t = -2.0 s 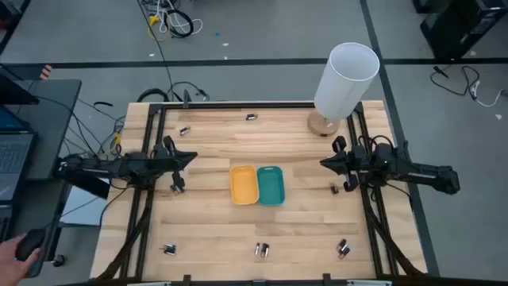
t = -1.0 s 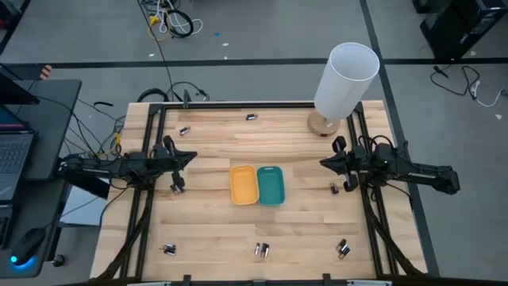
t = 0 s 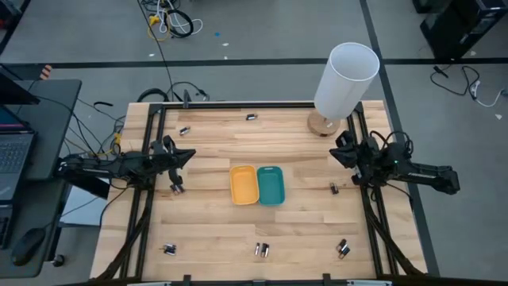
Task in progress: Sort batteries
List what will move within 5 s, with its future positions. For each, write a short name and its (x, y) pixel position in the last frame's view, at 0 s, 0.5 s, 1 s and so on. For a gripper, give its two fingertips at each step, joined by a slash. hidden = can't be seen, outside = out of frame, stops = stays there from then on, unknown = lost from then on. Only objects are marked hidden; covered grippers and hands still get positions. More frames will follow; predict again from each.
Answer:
robot's left gripper: (196, 152)/(196, 152) (199, 153)/(199, 154) (194, 141)/(195, 141) (199, 149)/(199, 150) (209, 137)/(212, 141) (234, 122)/(236, 126) (245, 115)/(247, 120) (249, 106)/(252, 114) stops
robot's right gripper: (330, 152)/(330, 152) (324, 141)/(324, 141) (325, 128)/(326, 127) (315, 136)/(317, 134) (309, 141)/(312, 137) (306, 143)/(310, 139) (295, 147)/(299, 142) (291, 149)/(295, 143) (287, 146)/(290, 141) stops

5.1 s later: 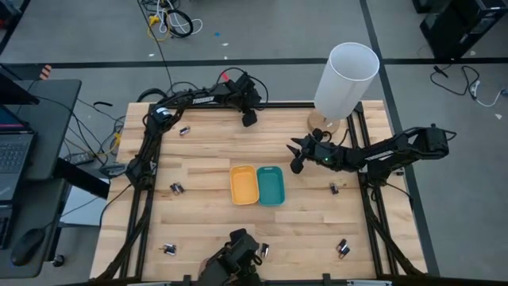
robot's left gripper: (251, 107)/(254, 115) (250, 110)/(252, 117) (251, 113)/(251, 115) (249, 111)/(250, 114) (234, 146)/(235, 149) (241, 174)/(241, 177) (243, 172)/(244, 177) (237, 162)/(238, 168) (219, 132)/(222, 138) (193, 124)/(197, 129) (185, 120)/(191, 124)
robot's right gripper: (287, 146)/(291, 140) (286, 145)/(290, 140) (285, 147)/(289, 142) (285, 149)/(289, 144) (286, 156)/(289, 150) stops

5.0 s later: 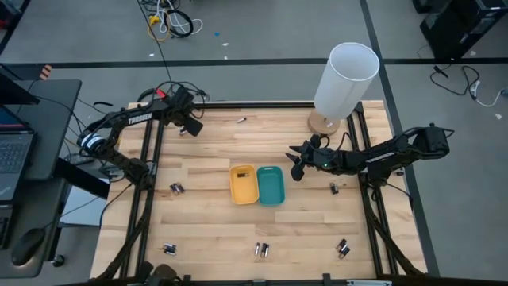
black battery: (184, 130) hidden hidden hidden hidden hidden hidden hidden hidden (240, 184) (238, 185)
thin silver battery: (185, 132) (185, 134) (184, 137) (190, 141) (197, 146) (203, 151) (209, 155) (211, 158) (211, 158) (210, 156) hidden
robot's left gripper: (185, 120)/(191, 124) (184, 123)/(189, 126) (184, 128)/(189, 131) (187, 130)/(190, 131) (190, 132)/(192, 133) (210, 133)/(212, 136) (241, 154)/(241, 158) (247, 171)/(247, 175) (247, 171)/(247, 177) (235, 158)/(236, 164) (213, 155)/(216, 160)

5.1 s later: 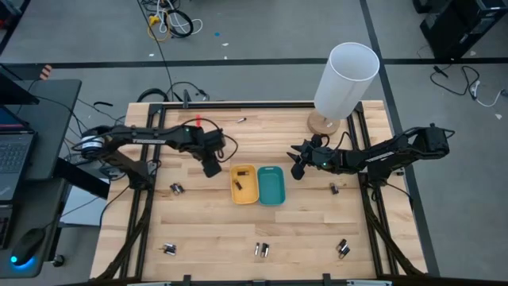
black battery: (180, 188) (180, 188) (180, 188) (180, 188) (180, 188) hidden hidden hidden hidden (237, 185) (244, 187)
robot's left gripper: (209, 156)/(211, 161) (186, 176)/(192, 183) (181, 176)/(193, 188) (175, 178)/(187, 191) (177, 178)/(188, 191) (175, 182)/(185, 195) (177, 184)/(184, 194) (186, 180)/(192, 190) (226, 169)/(228, 181) (236, 171)/(237, 184) (232, 171)/(233, 184)
robot's right gripper: (287, 153)/(291, 148) (285, 150)/(288, 144) (283, 140)/(287, 134) (283, 141)/(287, 134) (283, 141)/(287, 134) (283, 141)/(287, 135) stops

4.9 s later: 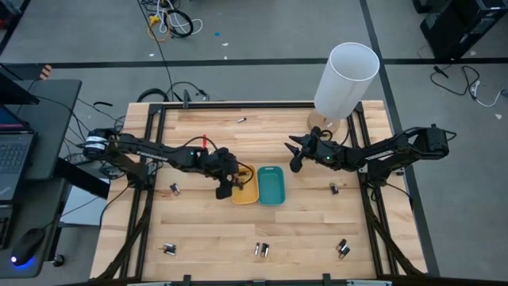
black battery: (241, 186) (252, 189) stops
black battery: (174, 190) (174, 190) hidden hidden (174, 190) hidden hidden hidden hidden hidden (237, 181)
robot's left gripper: (236, 171)/(237, 184) (201, 173)/(204, 187) (181, 186)/(187, 199) (169, 184)/(178, 195) (170, 184)/(181, 195) (170, 183)/(181, 197) (168, 186)/(180, 199) (172, 188)/(180, 197) (182, 185)/(188, 195) (225, 172)/(228, 183) (237, 169)/(239, 182)

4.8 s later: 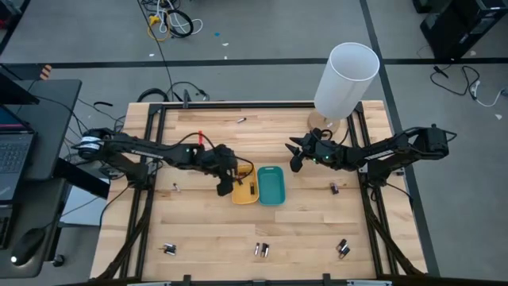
robot's left gripper: (237, 169)/(239, 180) (237, 169)/(239, 184) (212, 170)/(213, 186) (188, 209)/(200, 219) (168, 248)/(184, 252) (160, 248)/(176, 253) (161, 246)/(177, 251) (158, 248)/(174, 253) (162, 246)/(177, 252) stops

